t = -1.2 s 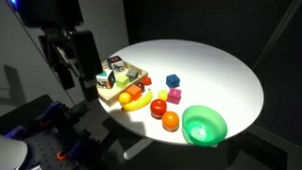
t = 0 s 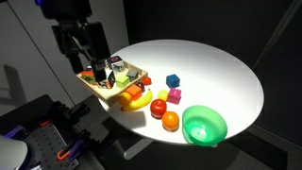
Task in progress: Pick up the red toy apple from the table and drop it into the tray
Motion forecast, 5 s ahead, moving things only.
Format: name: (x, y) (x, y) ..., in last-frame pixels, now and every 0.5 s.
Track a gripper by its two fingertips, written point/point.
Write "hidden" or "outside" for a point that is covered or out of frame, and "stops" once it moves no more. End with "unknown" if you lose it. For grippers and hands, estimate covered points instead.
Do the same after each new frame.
gripper: (100, 83)/(80, 74) (116, 68)/(99, 59) (135, 67)/(120, 56) (151, 70)/(136, 60) (161, 79)/(146, 69) (163, 84)/(148, 74) (162, 86)/(148, 76) (162, 99)/(148, 88) (164, 106)/(150, 95) (166, 108)/(152, 97) (166, 110)/(152, 99)

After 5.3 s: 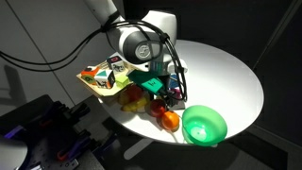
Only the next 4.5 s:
red toy apple: (159, 108) (159, 107) (159, 105) (155, 98) (146, 91) (134, 86) (122, 83) (119, 82) (119, 81) (119, 78)
toy orange: (170, 120) (169, 121) (169, 120) (166, 117) (166, 116) (167, 119) (165, 115) stops
gripper: (166, 111)/(152, 101) (166, 110)/(154, 102) (166, 108)/(154, 99) (164, 101)/(151, 93) (152, 92)/(138, 86) (141, 87)/(126, 82) (130, 83)/(115, 79) (128, 82)/(113, 77) (128, 82)/(113, 78) (127, 75)/(112, 72)

